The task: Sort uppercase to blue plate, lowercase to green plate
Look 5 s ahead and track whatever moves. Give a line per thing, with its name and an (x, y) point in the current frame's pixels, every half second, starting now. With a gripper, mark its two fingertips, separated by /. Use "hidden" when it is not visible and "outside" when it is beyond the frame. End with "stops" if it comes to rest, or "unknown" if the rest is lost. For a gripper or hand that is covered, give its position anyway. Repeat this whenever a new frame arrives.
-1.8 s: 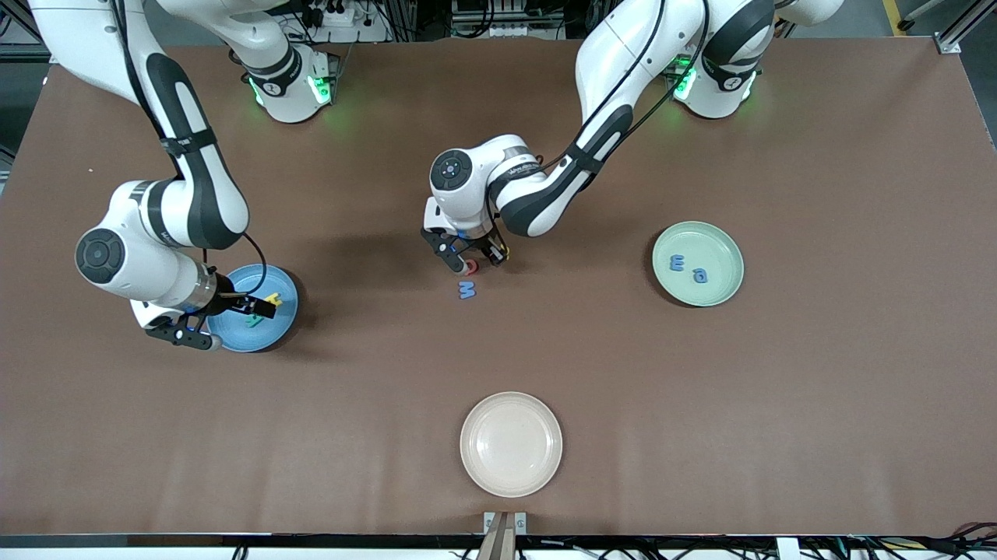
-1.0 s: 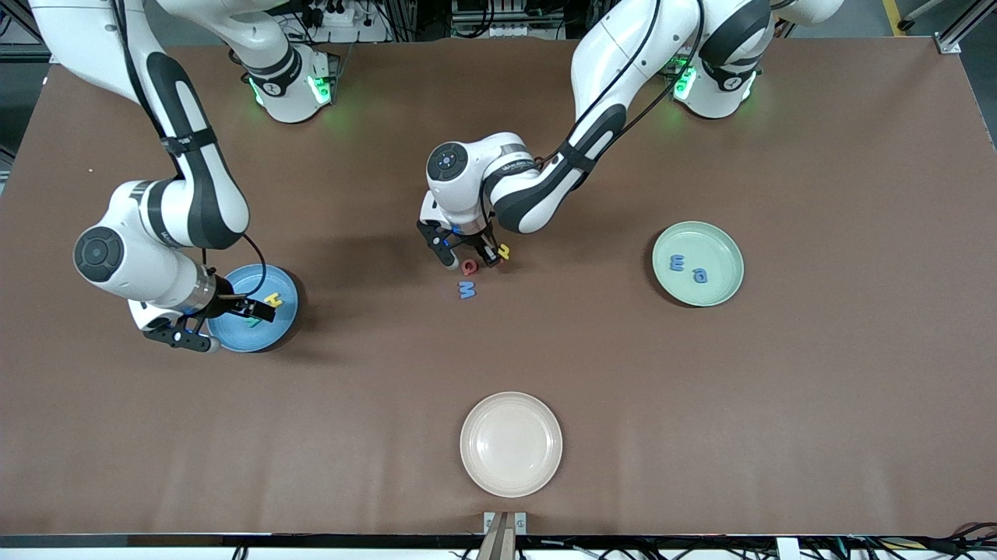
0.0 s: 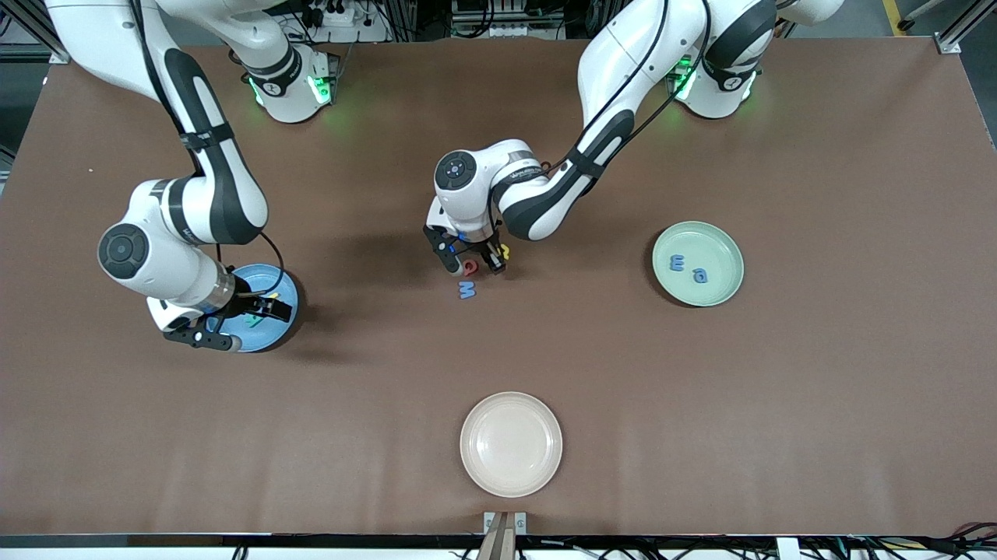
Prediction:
robot's left gripper: (483, 252)/(495, 269) (485, 256)/(498, 274) (487, 257)/(499, 275) (490, 255)/(502, 273) (493, 254)/(504, 270) (494, 255)/(502, 267) (493, 257)/(502, 269) (513, 263)/(524, 276) (574, 261)/(585, 273) (640, 238)/(649, 252) (689, 239)/(697, 254)
robot's right gripper: (246, 310)/(286, 317) (257, 312)/(298, 317) (267, 312)/(308, 316) (278, 315)/(319, 318) (279, 316)/(320, 319) (279, 316)/(321, 319) (281, 316)/(323, 318) (310, 314)/(353, 316) (378, 299)/(419, 301) (419, 281)/(459, 284) (439, 267)/(477, 272)

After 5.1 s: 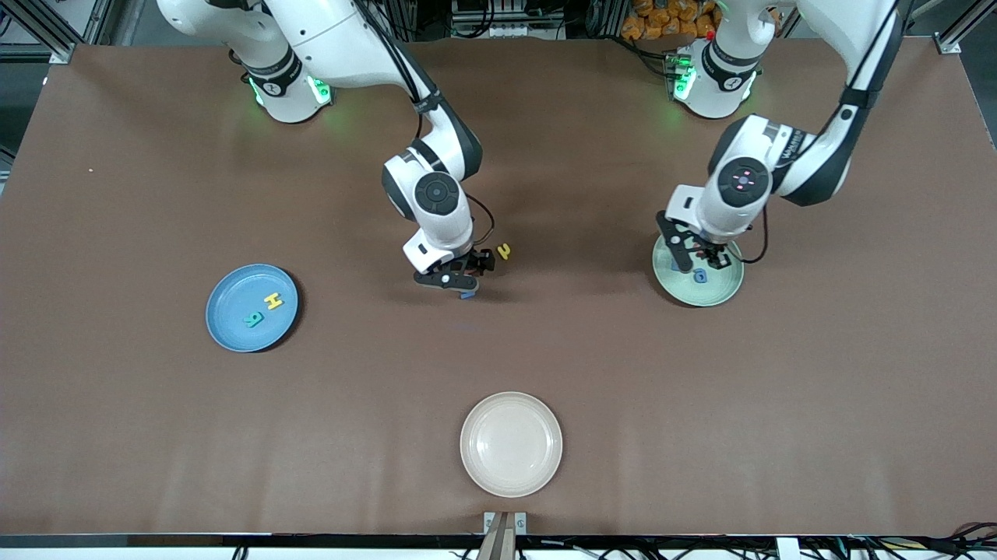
red uppercase letter Q: hidden hidden hidden (396, 308) (337, 316) (260, 315) (251, 313) stops
robot's left gripper: (696, 241)/(703, 256) (691, 242)/(699, 256) (687, 234)/(694, 248) (686, 229)/(699, 252) (669, 245)/(699, 274) (596, 261)/(634, 282) (522, 269)/(563, 280) (497, 267)/(537, 276) (491, 262)/(530, 267) (481, 254)/(520, 258) (479, 250)/(516, 256)
robot's right gripper: (442, 266)/(480, 271) (448, 263)/(483, 267) (465, 266)/(480, 267) (429, 293)/(445, 297) (331, 310)/(348, 313) (247, 308)/(265, 308) (196, 302)/(227, 300) (195, 304)/(238, 302) (202, 305)/(244, 303) stops

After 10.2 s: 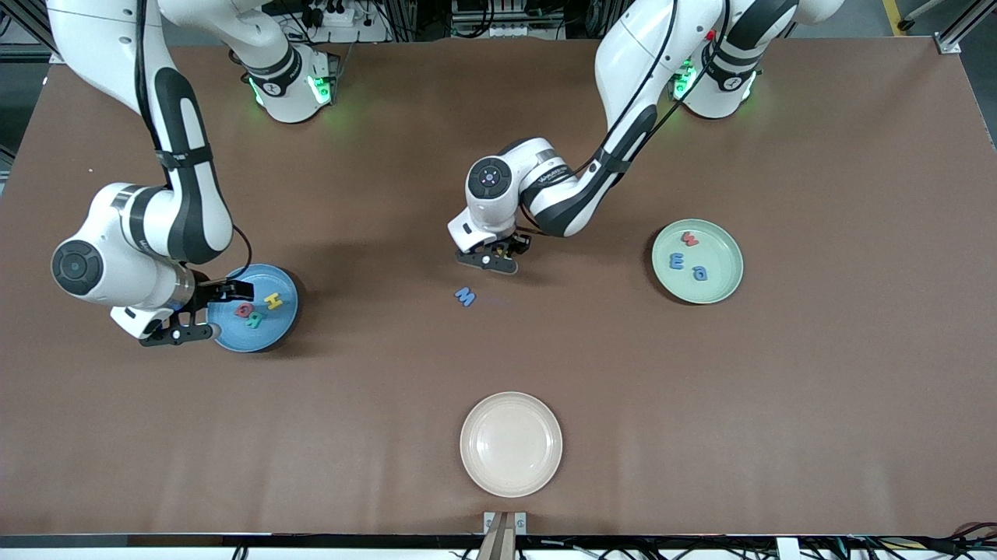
robot's left gripper: (488, 248)/(508, 252) (494, 248)/(506, 251) (497, 251)/(510, 253) (526, 277)/(539, 281) (583, 290)/(595, 297) (653, 301)/(667, 308) (702, 296)/(716, 302) (701, 274)/(714, 280) (701, 260)/(713, 266) (705, 256)/(718, 262) (711, 251)/(724, 256)
robot's right gripper: (208, 302)/(250, 296) (215, 307)/(258, 299) (214, 310)/(257, 302) (242, 323)/(286, 311) (353, 334)/(392, 314) (429, 315)/(465, 295) (440, 313)/(475, 294) (447, 307)/(482, 288) (449, 306)/(480, 289) (456, 306)/(470, 299) (411, 317)/(426, 313)

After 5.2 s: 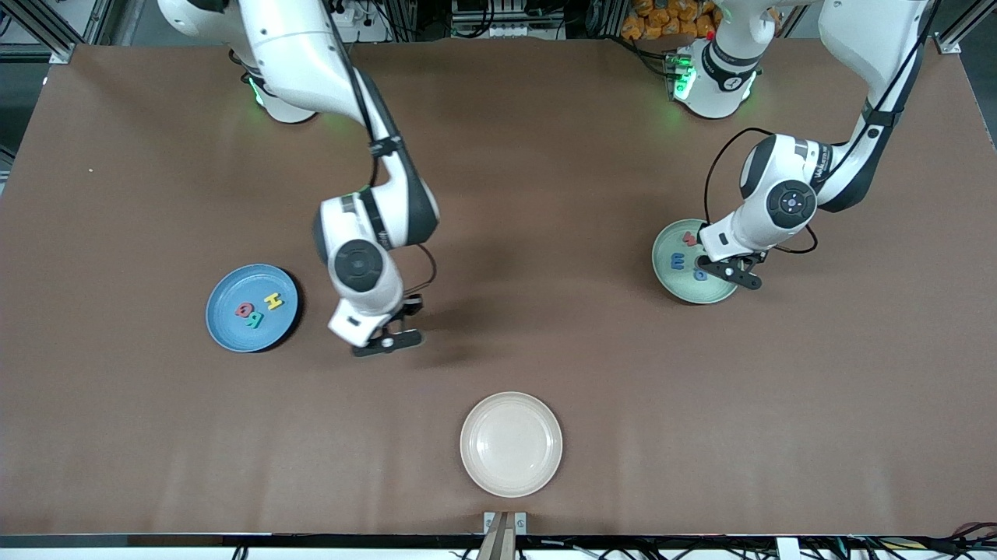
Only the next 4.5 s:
robot's left gripper: (707, 249)/(729, 258) (718, 266)/(761, 279) (787, 300)/(843, 306) (860, 295)/(922, 288) (884, 278)/(945, 266) (892, 258)/(958, 250) (896, 243)/(964, 236) (878, 241)/(946, 236) stops
robot's right gripper: (382, 319)/(398, 316) (293, 317)/(309, 314) (236, 301)/(251, 297) (217, 298)/(249, 290) (185, 311)/(227, 301) (171, 310)/(218, 304) (118, 291)/(172, 283) (63, 250)/(130, 243) (28, 211)/(102, 205) (21, 213)/(95, 207)

